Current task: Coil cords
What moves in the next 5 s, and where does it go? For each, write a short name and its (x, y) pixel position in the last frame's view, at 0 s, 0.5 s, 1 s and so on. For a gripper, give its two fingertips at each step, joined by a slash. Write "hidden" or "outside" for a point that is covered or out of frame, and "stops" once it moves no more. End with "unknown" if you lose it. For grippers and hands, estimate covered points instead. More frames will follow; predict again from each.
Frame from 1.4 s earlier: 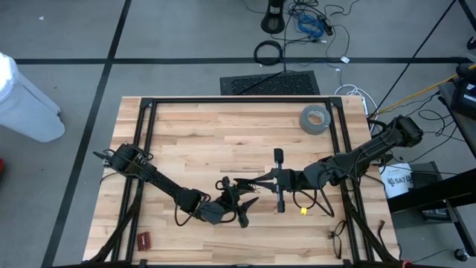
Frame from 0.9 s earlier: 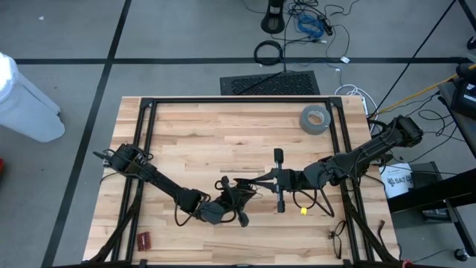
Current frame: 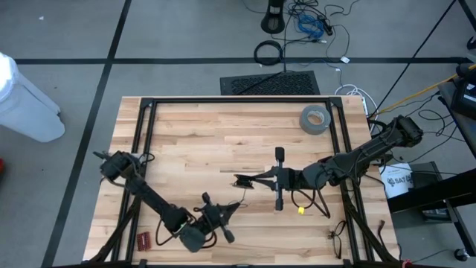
black wire spool: (244, 182) (244, 179) (245, 177) (246, 178) (247, 179) (248, 181) (248, 181) (248, 179) (248, 176) (252, 174) (253, 172)
thin dark wire: (242, 200) (241, 200) (240, 200) (239, 198) (239, 197) (239, 196) (235, 201) (241, 199) (260, 188) stops
robot's left gripper: (239, 203)/(239, 203) (233, 208)/(233, 209) (230, 208)/(230, 208) (227, 206)/(227, 206) (221, 202)/(222, 204) (220, 197)/(221, 198) (215, 199)/(215, 199) (205, 211)/(205, 211) (206, 207)/(208, 210) (243, 195)/(244, 198) (254, 189)/(255, 194)
robot's right gripper: (251, 179)/(251, 179) (251, 175)/(251, 175) (252, 175)/(252, 175) (252, 174)/(252, 174) (255, 177)/(255, 177) (255, 178)/(255, 178) (255, 178)/(255, 178) (255, 178)/(255, 178) (254, 174)/(254, 174) (261, 171)/(261, 171) (260, 167)/(260, 167)

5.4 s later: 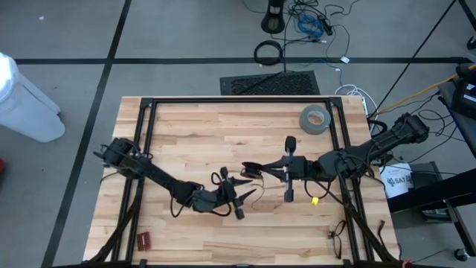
black wire spool: (252, 170) (252, 170) (252, 170) (252, 172) (253, 176) (254, 180) (254, 180) (254, 179) (251, 181) (245, 180) (239, 171)
thin dark wire: (260, 188) (263, 188) (263, 191) (256, 192) (245, 190) (234, 186) (227, 182) (224, 185) (222, 189) (220, 191) (228, 185)
robot's left gripper: (252, 181)/(256, 189) (253, 181)/(257, 190) (255, 186)/(258, 195) (253, 192)/(254, 193) (236, 189)/(236, 189) (226, 185)/(226, 185) (216, 176)/(216, 177) (213, 180)/(213, 180) (210, 189)/(210, 189) (208, 190)/(209, 190) (213, 186)/(213, 187)
robot's right gripper: (259, 167)/(259, 167) (259, 167)/(259, 167) (259, 168)/(259, 168) (259, 169)/(259, 169) (259, 174)/(259, 174) (261, 177)/(261, 177) (260, 175)/(260, 175) (260, 176)/(260, 176) (259, 176)/(259, 176) (253, 175)/(253, 175) (249, 167)/(249, 167)

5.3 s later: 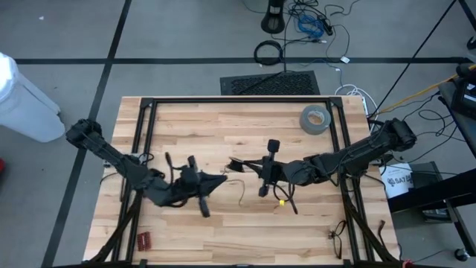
thin dark wire: (235, 181) (245, 176) (245, 180) (248, 182) (250, 184) (255, 185) (259, 186) (256, 187) (253, 189) (250, 190) (248, 188)
robot's left gripper: (226, 177)/(226, 177) (238, 171)/(238, 171) (235, 174)/(235, 174) (244, 174)/(244, 174) (248, 182)/(248, 182) (250, 185)/(250, 185) (251, 182)/(251, 182) (250, 190)/(250, 190) (249, 189)/(249, 191) (248, 189)/(248, 191) (245, 195)/(245, 197)

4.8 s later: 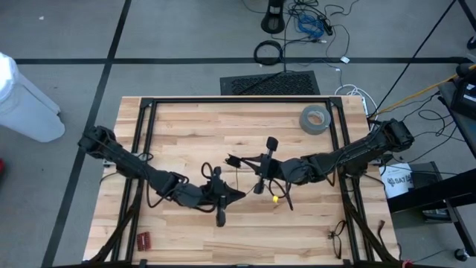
black wire spool: (234, 161) (234, 156) (234, 152) (234, 154) (234, 165) (233, 171) stops
thin dark wire: (248, 191) (247, 184) (247, 177) (249, 177) (252, 187) (250, 191) stops
robot's left gripper: (245, 194)/(246, 196) (246, 197)/(246, 198) (243, 207)/(244, 215) (215, 194)/(219, 202) (208, 183)/(211, 192) (225, 182)/(228, 191) (237, 180)/(239, 184) (245, 186)/(245, 187) (246, 188)/(246, 188) (241, 196)/(241, 197) (239, 205)/(240, 212)
robot's right gripper: (241, 159)/(241, 159) (240, 154)/(240, 154) (240, 148)/(240, 148) (244, 150)/(244, 150) (243, 162)/(243, 162) (240, 167)/(240, 167) stops

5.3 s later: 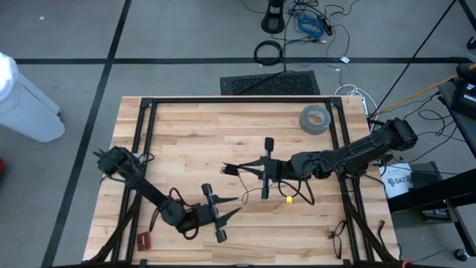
black wire spool: (231, 170) (231, 170) (231, 170) (231, 170) (232, 173) (234, 176) (237, 173) (237, 175) (239, 174) (248, 179) (248, 181)
thin dark wire: (248, 191) (249, 191) (249, 190) (249, 187) (250, 184) (251, 181) (251, 175) (250, 173) (253, 167) (248, 183) (251, 187)
robot's left gripper: (238, 198)/(241, 207) (246, 193)/(249, 201) (247, 195)/(247, 195) (246, 189)/(246, 189) (245, 187)/(245, 187) (251, 182)/(251, 182) (249, 177)/(249, 177) (250, 170)/(250, 170) (248, 168)/(249, 168) (245, 179)/(245, 179) (236, 188)/(238, 195)
robot's right gripper: (239, 166)/(239, 166) (239, 166)/(239, 166) (239, 166)/(239, 166) (239, 167)/(239, 167) (239, 168)/(239, 168) (241, 170)/(241, 170) (245, 169)/(245, 169) (246, 171)/(246, 171) (247, 171)/(247, 171) (254, 174)/(254, 174) (256, 177)/(256, 177)

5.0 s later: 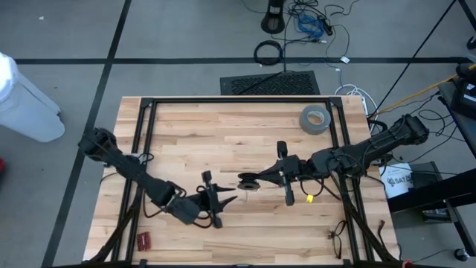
black wire spool: (248, 181) (249, 182) (247, 182) (242, 185) (243, 185) (243, 185) (244, 186) (243, 184) (246, 192) stops
robot's left gripper: (236, 188)/(238, 195) (226, 180)/(228, 187) (226, 179)/(229, 187) (230, 184)/(232, 192) (237, 186)/(238, 194) (238, 189)/(238, 190) (237, 191)/(237, 191) (237, 189)/(237, 190) (239, 197)/(239, 197) stops
robot's right gripper: (256, 177)/(256, 177) (256, 178)/(256, 178) (254, 178)/(254, 178) (250, 180)/(250, 180) (250, 179)/(250, 179) (249, 180)/(249, 180) (251, 185)/(251, 183) (261, 190)/(260, 186) (258, 190)/(257, 182) (252, 190)/(251, 181) (251, 188)/(251, 187)

